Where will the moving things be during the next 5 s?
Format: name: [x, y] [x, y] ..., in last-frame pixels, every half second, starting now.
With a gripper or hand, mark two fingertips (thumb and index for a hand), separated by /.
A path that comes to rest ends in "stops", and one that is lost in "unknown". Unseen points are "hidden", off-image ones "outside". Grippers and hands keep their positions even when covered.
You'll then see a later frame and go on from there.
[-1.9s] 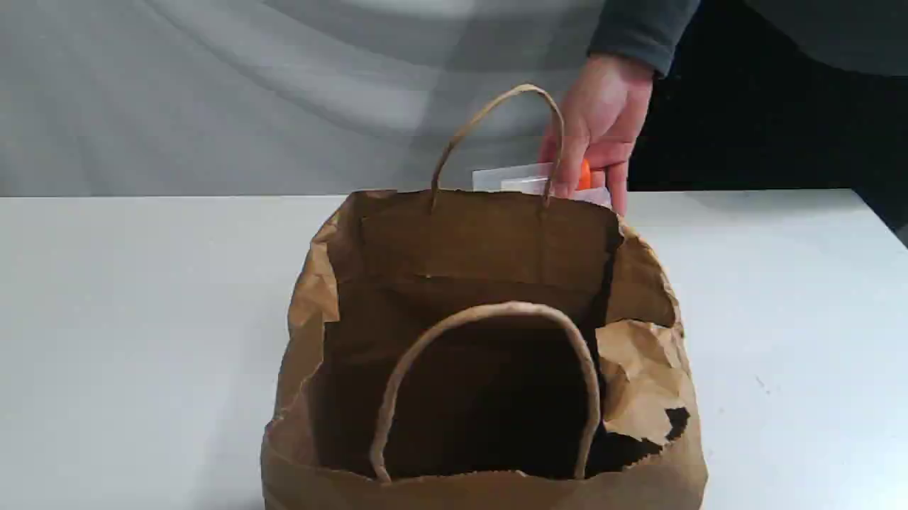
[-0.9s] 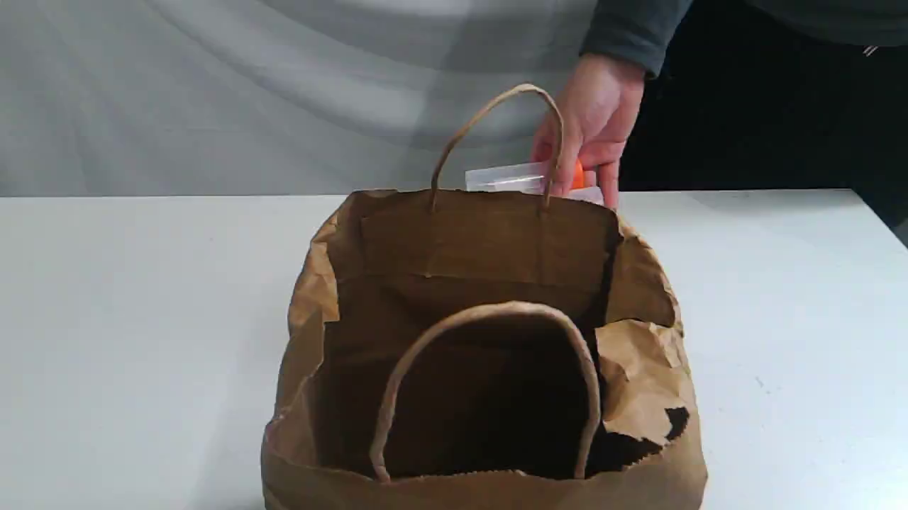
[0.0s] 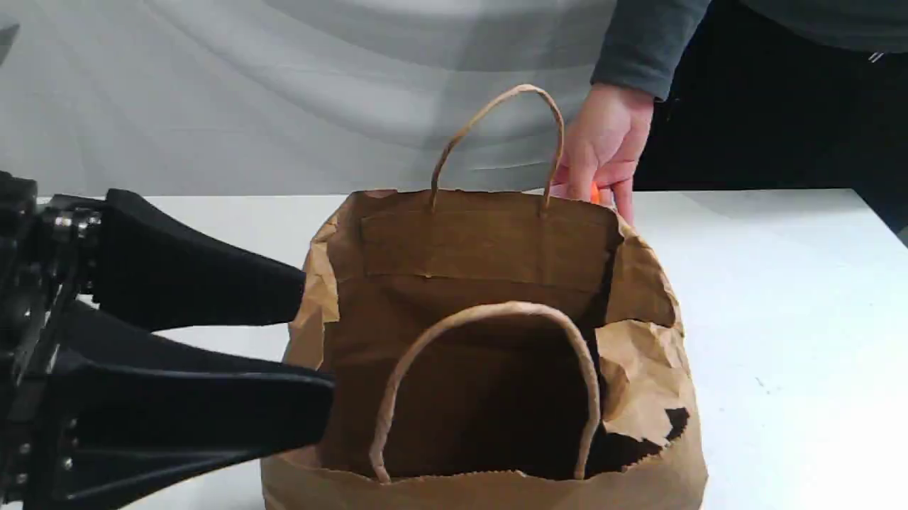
brown paper bag: [484, 375] [484, 375] [483, 375] [482, 372] [482, 371] [482, 369] [481, 368] [481, 368] [481, 368] [449, 365] [418, 361]
clear plastic container with orange cap: [552, 214] [548, 215] [560, 213] [553, 210] [554, 209] [557, 208] [558, 205] [532, 190] [511, 177] [502, 130] [494, 83]
left gripper: [329, 408]/[301, 295] [346, 395]/[340, 265] [480, 464]/[452, 346] [474, 362]/[468, 346] [472, 354]/[466, 338] [468, 344]/[462, 328] [465, 336]/[460, 320] [465, 334]/[460, 320] [465, 334]/[460, 319] [478, 304]/[471, 288] [490, 273]/[483, 256]
right gripper: outside outside outside outside outside outside outside [577, 170]/[569, 154] [575, 215]/[582, 203] [541, 214]/[549, 203] [508, 213]/[516, 203]
human hand: [576, 214]/[553, 200] [573, 215]/[550, 201] [586, 212]/[558, 198] [580, 211]/[556, 195] [581, 211]/[556, 195] [583, 209]/[557, 195] [583, 205]/[558, 193] [556, 194]/[535, 176] [536, 188]/[515, 166] [520, 167]/[503, 147] [503, 146]/[490, 129]

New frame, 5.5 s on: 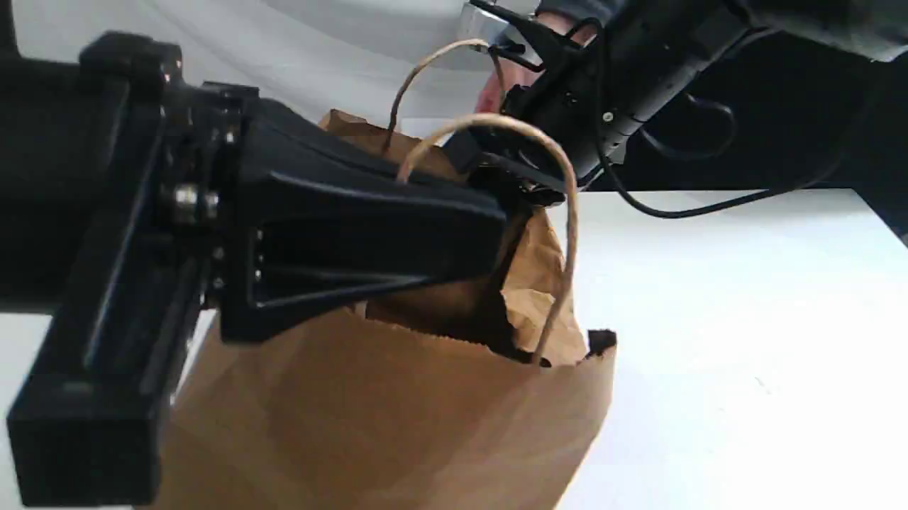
brown paper bag: [386, 357] [339, 348] [319, 343] [348, 322] [373, 307] [379, 303] [385, 299] [398, 301] [416, 308] [427, 312] [427, 312]
clear plastic container with orange cap: [485, 35] [448, 51] hidden hidden hidden hidden hidden hidden hidden hidden hidden
left gripper: [502, 242]/[495, 225] [455, 152]/[450, 141] [432, 111]/[428, 103] [423, 123]/[419, 115] [407, 145]/[403, 136] [389, 164]/[384, 155] [371, 184]/[365, 174] [360, 184]/[354, 174] [354, 172]/[349, 162] [313, 145]/[308, 135] [218, 96]/[213, 85]
right gripper: [475, 213]/[484, 203] [448, 226]/[458, 215] [435, 230]/[447, 219] [450, 206]/[462, 194] [466, 189]/[477, 178] [473, 188]/[485, 177] [481, 187]/[492, 176] [494, 191]/[506, 180] [512, 198]/[523, 186] [545, 166]/[551, 152] [602, 75]/[596, 58]
human hand: [487, 125]/[478, 111] [399, 82]/[385, 72] outside outside outside outside [763, 79]/[729, 81] [763, 89]/[733, 90] [763, 104]/[740, 104] [755, 112]/[736, 111] [735, 108]/[716, 106]

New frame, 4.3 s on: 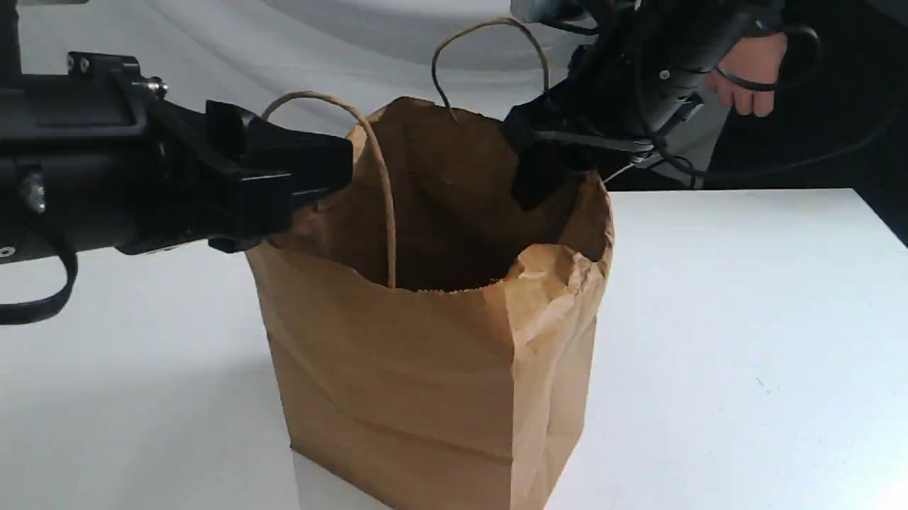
left gripper: [350, 164]/[346, 154] [256, 116]/[251, 105] [111, 81]/[103, 60] outside outside outside outside outside outside outside outside
right gripper: [522, 203]/[533, 190] [579, 111]/[578, 95] [624, 38]/[614, 20] outside outside outside outside outside outside outside outside
human hand: [763, 113]/[743, 113] [743, 109]/[724, 108] [726, 108]/[708, 104] [731, 118]/[712, 116] [734, 121]/[714, 120] [733, 120]/[713, 119] [724, 113]/[705, 112] [728, 117]/[709, 116] [732, 120]/[714, 120] stops

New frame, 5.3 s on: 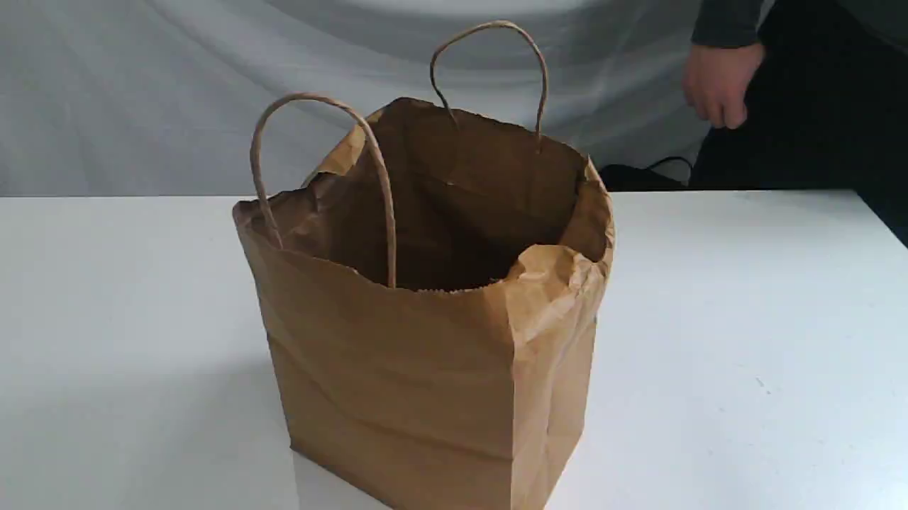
human hand: [736, 126]/[717, 126] [800, 140]/[775, 144] [897, 178]/[870, 180] outside outside outside outside outside outside outside outside

